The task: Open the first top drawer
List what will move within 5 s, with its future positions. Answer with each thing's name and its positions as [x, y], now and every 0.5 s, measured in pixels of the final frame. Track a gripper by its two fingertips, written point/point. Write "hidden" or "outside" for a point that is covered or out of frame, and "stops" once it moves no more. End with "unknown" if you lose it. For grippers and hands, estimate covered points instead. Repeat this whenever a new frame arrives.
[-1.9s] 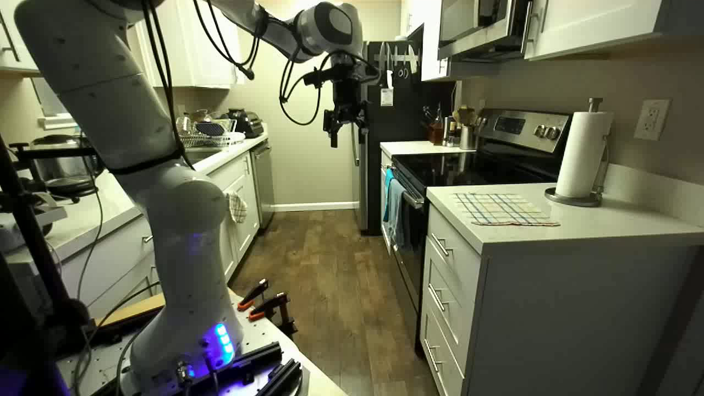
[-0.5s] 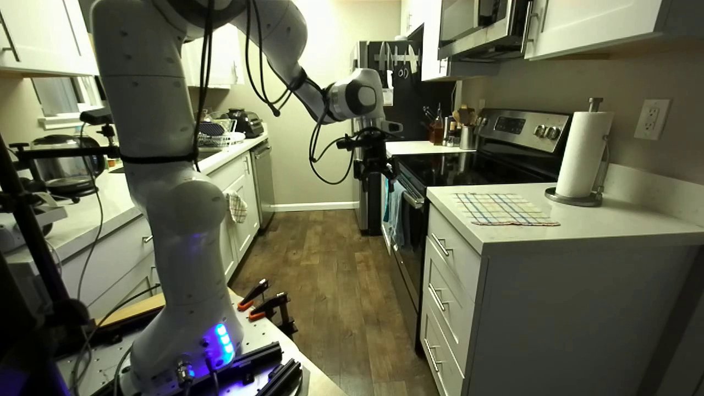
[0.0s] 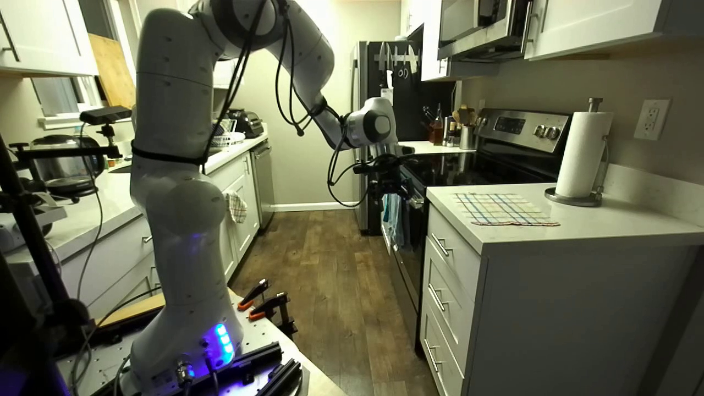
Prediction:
gripper: [407, 212]/[383, 212] [406, 212]/[383, 212] [408, 211]/[384, 213] [427, 208]/[401, 217] [433, 206]/[407, 218] [434, 206]/[411, 219] [433, 214]/[411, 227] [433, 214]/[411, 226] [435, 217]/[413, 230] [442, 229]/[420, 240] [442, 242]/[421, 251]

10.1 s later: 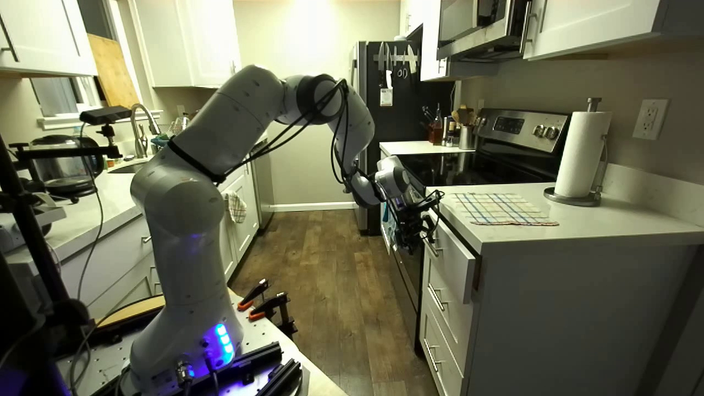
white cutlery drawer: [452, 254] [452, 254] [451, 254] [448, 255] [448, 255] [448, 255] [444, 255] [435, 254] [423, 254] [409, 254] [407, 254]
gripper: [432, 244]/[413, 255] [432, 244]/[413, 255] [431, 244]/[413, 256] [421, 245]/[403, 256] [423, 245]/[405, 256] [423, 244]/[405, 256] [417, 245]/[399, 256] [397, 246]/[378, 255] [373, 246]/[353, 256] [342, 246]/[325, 260] [341, 246]/[325, 260]

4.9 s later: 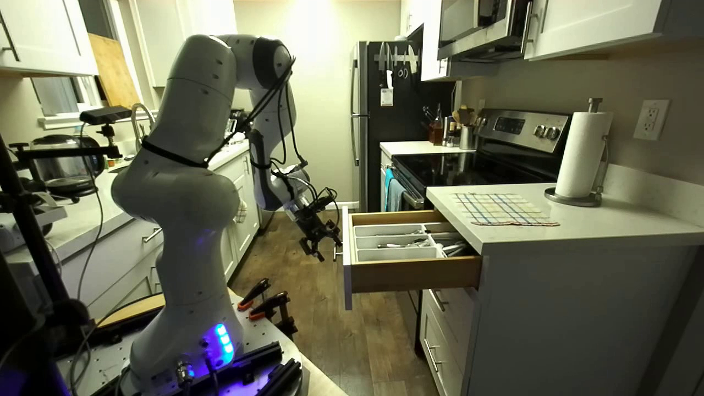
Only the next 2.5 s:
gripper: [341, 246]/[325, 260] [341, 246]/[325, 260] [341, 244]/[325, 258] [316, 220]/[305, 237] [308, 205]/[295, 223] [320, 207]/[303, 223]

